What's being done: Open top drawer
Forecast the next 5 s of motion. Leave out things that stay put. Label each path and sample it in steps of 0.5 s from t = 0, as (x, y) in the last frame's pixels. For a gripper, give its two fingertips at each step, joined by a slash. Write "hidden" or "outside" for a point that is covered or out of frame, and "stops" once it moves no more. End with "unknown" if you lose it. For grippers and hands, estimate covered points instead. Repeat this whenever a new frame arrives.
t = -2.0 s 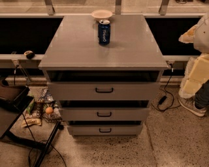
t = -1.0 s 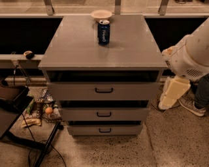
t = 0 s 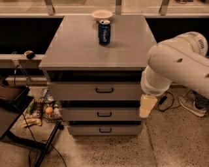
gray drawer with black handle: (104, 86) (104, 86) (104, 86) (104, 86) (104, 86) (104, 87) (104, 88) (104, 90) stops
robot gripper: (143, 116)/(145, 73) (139, 116)/(141, 76) (136, 114)/(138, 77) (135, 111)/(137, 76) (133, 107)/(135, 81) (132, 101)/(134, 86) (134, 94)/(135, 89) (135, 94)/(135, 90) (135, 95)/(135, 91) (135, 99)/(136, 87) (135, 111)/(137, 78)

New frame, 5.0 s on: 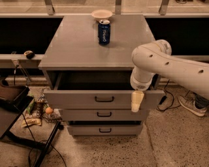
gray drawer with black handle: (104, 90) (104, 90) (104, 91) (104, 92) (104, 93) (104, 95) (104, 97) (104, 99) (104, 102) (105, 105) (105, 107)
robot gripper: (135, 111)/(137, 78) (135, 117)/(137, 82) (135, 119)/(137, 89) (135, 115)/(136, 97) (136, 108)/(136, 103) (136, 110)/(137, 105) (137, 113)/(137, 107) (139, 117)/(139, 111) (142, 122)/(142, 117) (146, 129)/(145, 123) (149, 134)/(149, 128)

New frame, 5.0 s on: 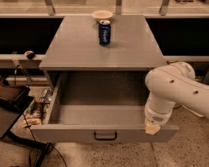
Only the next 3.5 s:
gray drawer with black handle: (105, 107) (105, 109) (105, 111) stops
robot gripper: (149, 134)/(149, 128) (153, 138)/(152, 132) (156, 142)/(155, 135) (156, 142)/(155, 135) (155, 142)/(155, 135) (156, 147)/(155, 130) (157, 158)/(157, 115) (157, 160)/(158, 110)

